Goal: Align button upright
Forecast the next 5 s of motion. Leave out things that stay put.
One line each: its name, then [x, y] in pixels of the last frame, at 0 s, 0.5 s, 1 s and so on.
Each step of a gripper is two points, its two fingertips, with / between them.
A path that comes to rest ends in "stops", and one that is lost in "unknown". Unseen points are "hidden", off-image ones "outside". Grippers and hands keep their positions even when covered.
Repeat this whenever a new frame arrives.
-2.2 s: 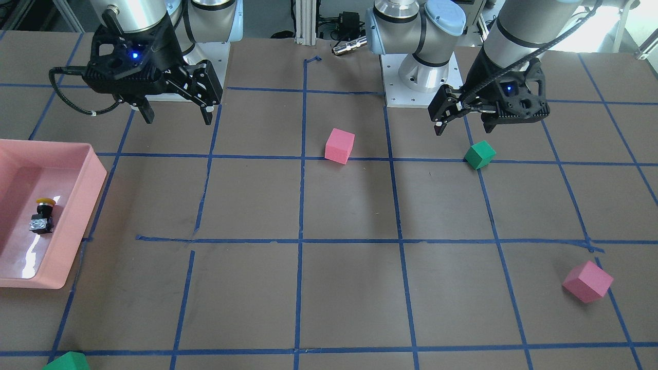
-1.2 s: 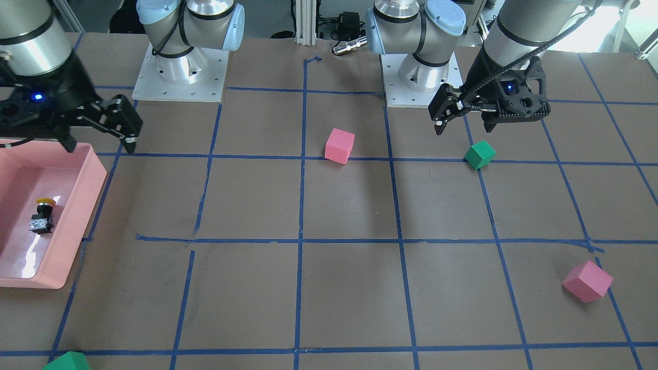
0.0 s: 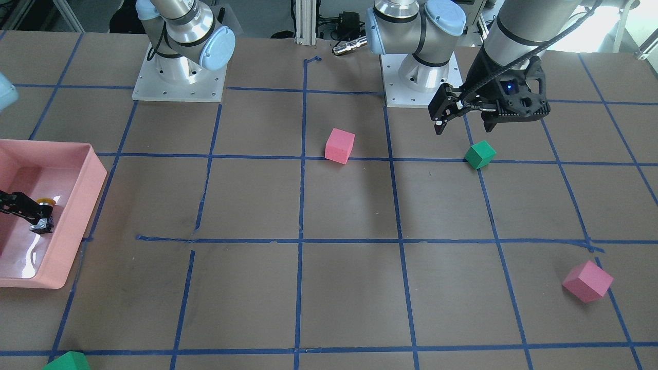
yellow-capped black push button: [42, 215] [42, 215] [42, 215] [42, 215] [42, 215] [42, 215] [43, 215] [45, 215] [47, 215] [43, 213] [30, 209]
robot's right gripper: [36, 222]/outside [45, 224]/[7, 218] [45, 224]/[7, 217] [46, 225]/[9, 217] [55, 224]/[16, 223] [58, 223]/[19, 224] [62, 223]/[23, 224] [64, 222]/[27, 224] [63, 222]/[34, 224] [59, 221]/[42, 223] [41, 220]/[22, 222]

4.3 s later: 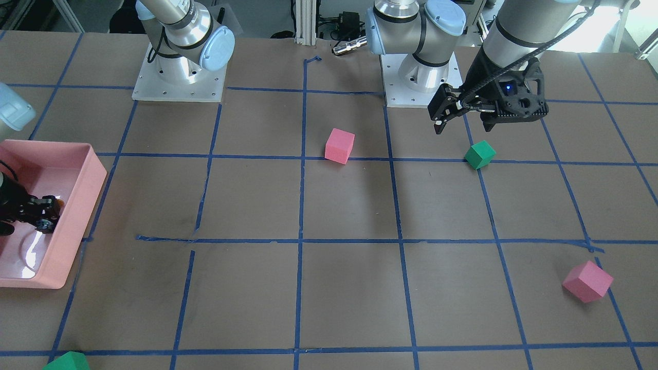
yellow-capped black push button: [48, 215] [36, 211] [23, 207] [68, 211] [165, 225] [262, 238] hidden hidden hidden hidden [306, 238]
robot's right gripper: [58, 222]/[42, 223] [54, 221]/[37, 223] [28, 218]/[8, 220] [55, 212]/[33, 213] [187, 218]/[166, 219] [280, 244]/[262, 246] [308, 250]/[291, 251] [318, 249]/[302, 251] [315, 242]/[300, 244] [316, 240]/[299, 243] [323, 231]/[286, 238]

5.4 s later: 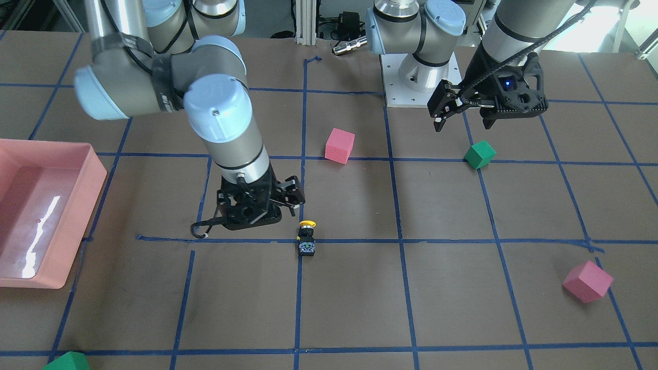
robot's left gripper: [483, 126]/[438, 129] [490, 133]/[444, 136] [487, 131]/[441, 133] [454, 133]/[413, 134] [428, 133]/[388, 131] [394, 148]/[356, 144] [367, 165]/[328, 160] [357, 194]/[319, 188] [345, 218]/[308, 212] [340, 230]/[304, 225] [335, 234]/[299, 228]
robot's right gripper: [288, 209]/[246, 217] [177, 139]/[122, 143] [171, 107]/[114, 108] [187, 109]/[130, 109] [170, 121]/[113, 118] [167, 124]/[111, 121] [168, 126]/[112, 122] [170, 126]/[115, 122] [173, 119]/[116, 116] [177, 119]/[121, 116] [178, 120]/[122, 117]

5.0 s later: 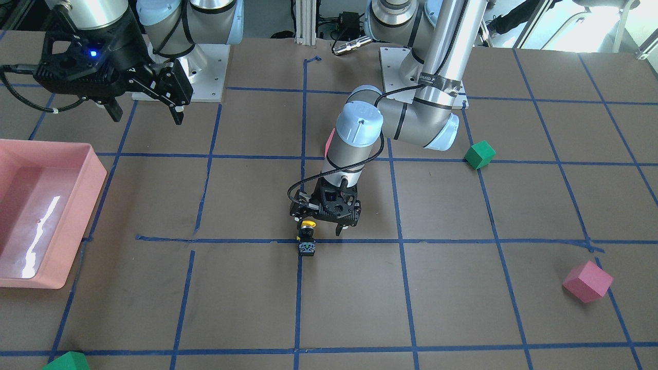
yellow-capped black push button: [306, 238] [308, 239] [310, 239] [311, 239] [311, 237] [313, 229] [306, 213] [301, 203] stops
robot's left gripper: [335, 234]/[299, 228] [333, 235]/[298, 229] [329, 236]/[299, 231] [318, 235]/[303, 233] [317, 233]/[304, 231] [317, 220]/[304, 222] [307, 205]/[297, 211] [297, 194]/[290, 204] [295, 188]/[290, 198] [297, 190]/[292, 201] [299, 192]/[295, 203]

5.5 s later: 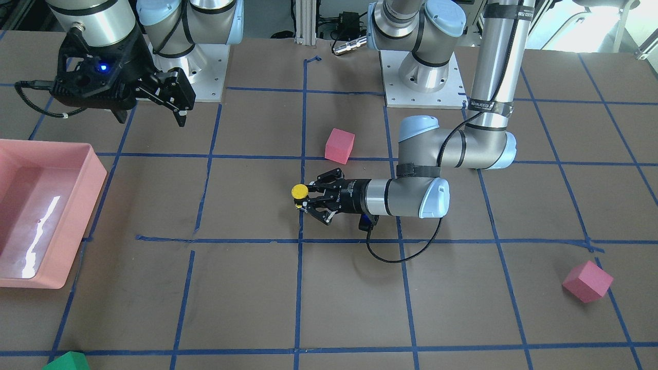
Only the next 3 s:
robot's left gripper: [299, 189]/[295, 201] [308, 186]/[300, 210] [321, 188]/[313, 220] [354, 205]/[345, 238] [425, 209]/[399, 230] [499, 173]/[453, 181] [507, 137]/[457, 142]

